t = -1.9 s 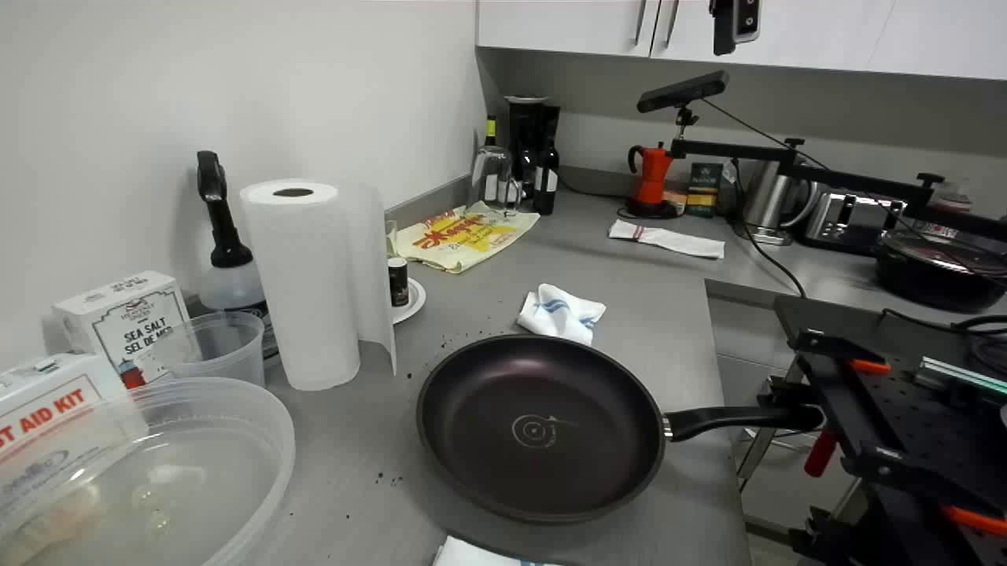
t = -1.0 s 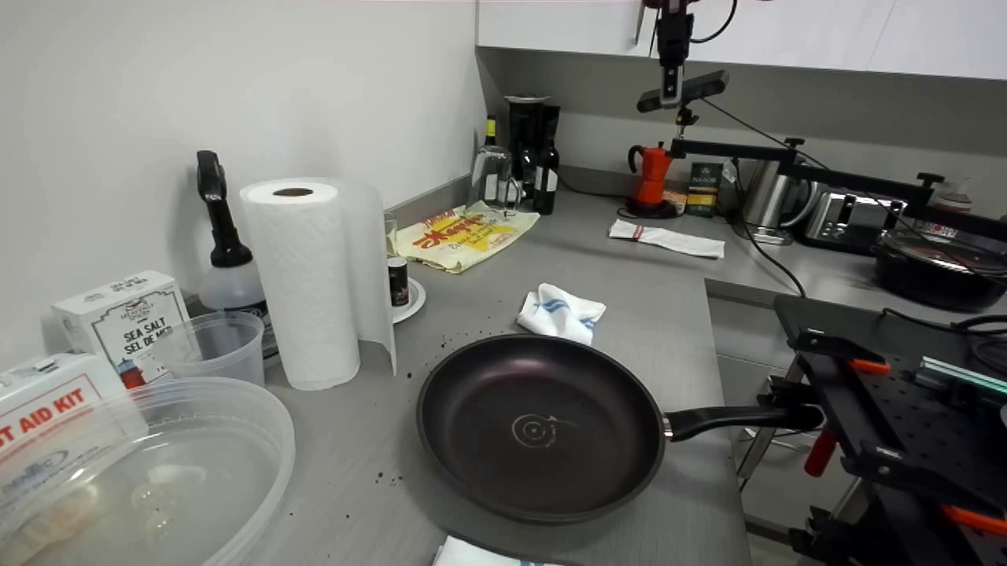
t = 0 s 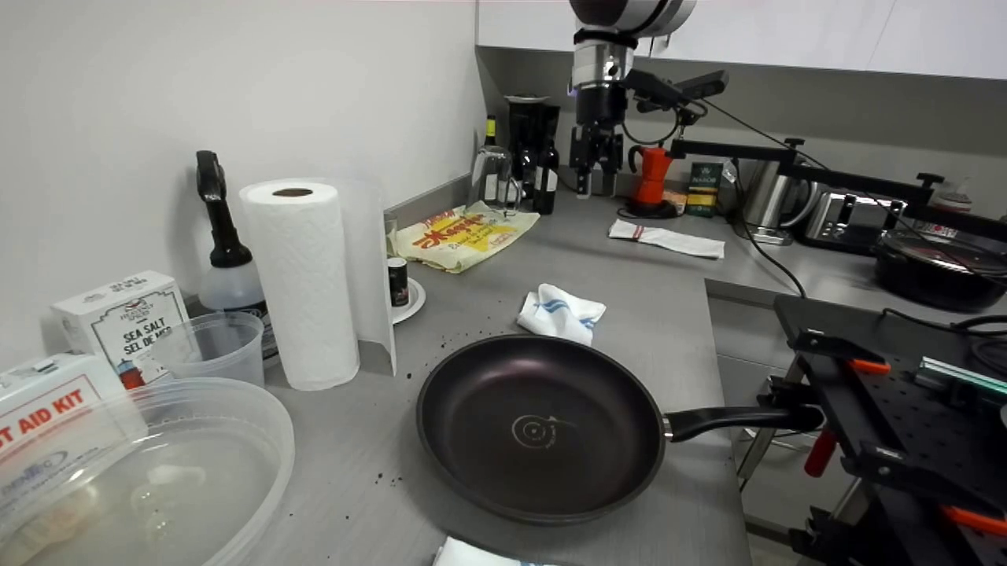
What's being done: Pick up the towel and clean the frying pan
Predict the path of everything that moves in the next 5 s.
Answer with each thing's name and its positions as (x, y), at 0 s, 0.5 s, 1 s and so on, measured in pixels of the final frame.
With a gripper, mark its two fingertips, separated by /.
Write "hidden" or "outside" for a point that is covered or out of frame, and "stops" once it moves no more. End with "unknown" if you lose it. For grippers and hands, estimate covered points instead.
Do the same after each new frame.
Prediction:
gripper: (610, 196)/(587, 199) (592, 225)/(565, 230) (588, 248)/(560, 255) (586, 267)/(558, 275) (580, 286)/(552, 296) (577, 298)/(549, 309) (578, 306)/(550, 319) (574, 313)/(554, 323) (563, 316)/(558, 318) (562, 314)/(558, 316) (568, 305)/(564, 307)

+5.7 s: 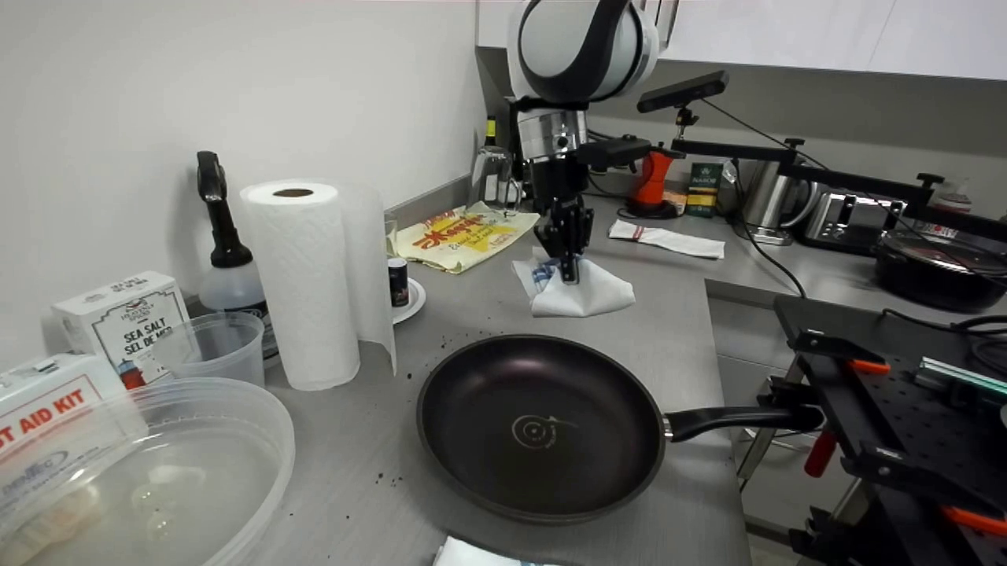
white towel with blue stripes: (573, 288) (577, 318) (582, 348) (582, 377) (575, 378) (573, 363) (577, 379) (574, 404) (555, 425) (551, 454) (543, 449)
gripper: (577, 280)/(573, 283) (594, 300)/(591, 305) (594, 341)/(591, 347) (582, 364)/(579, 371) (574, 367)/(571, 374) (574, 349)/(571, 356) (576, 355)/(574, 362) (573, 390)/(570, 398) (554, 409)/(551, 416) (553, 449)/(548, 456) (551, 465)/(546, 473)

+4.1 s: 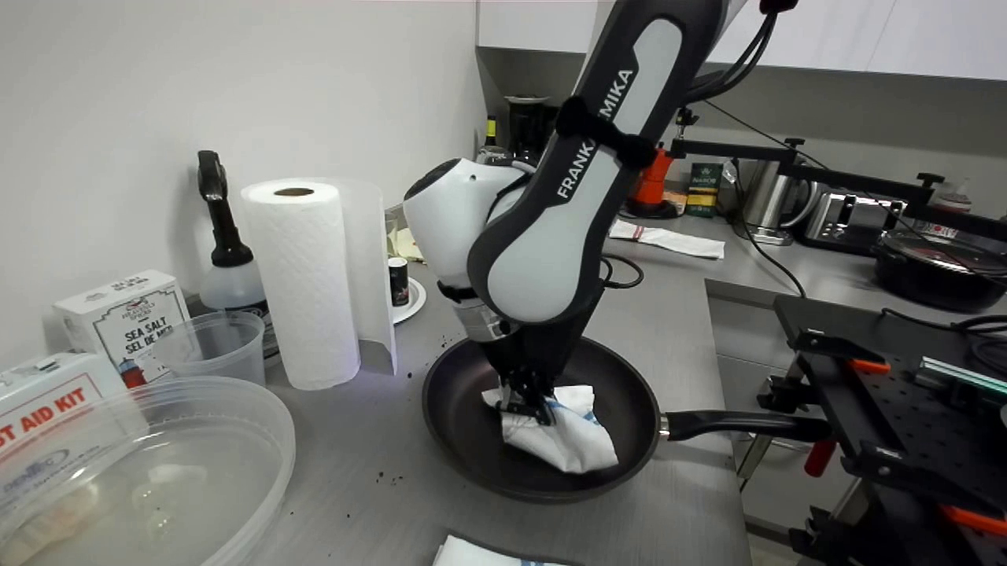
white towel with blue stripes: (552, 428) (551, 459) (541, 447) (534, 425) (566, 296) (576, 286) (585, 277) (593, 270) (584, 292) (584, 304) (583, 311)
gripper: (553, 412)/(549, 419) (553, 454)/(548, 462) (551, 465)/(545, 472) (534, 420)/(528, 425) (568, 290)/(562, 293) (605, 212)/(599, 214) (605, 229)/(600, 231) (597, 264)/(593, 266) (588, 287)/(584, 289) (591, 296)/(586, 299) (602, 282)/(581, 293)

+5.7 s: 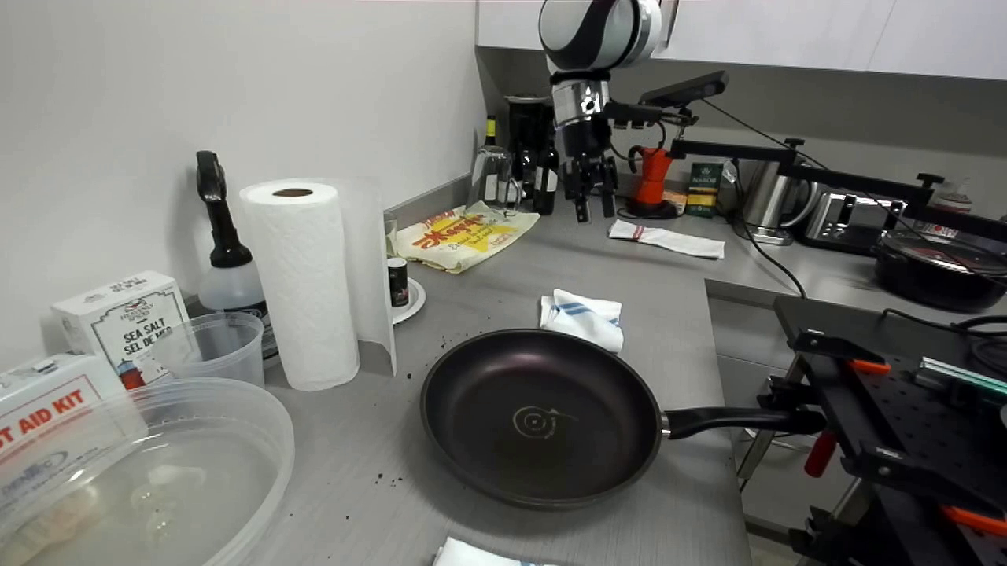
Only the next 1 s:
gripper: (611, 217)/(589, 226) (649, 156)/(647, 157) (724, 140)/(758, 135)

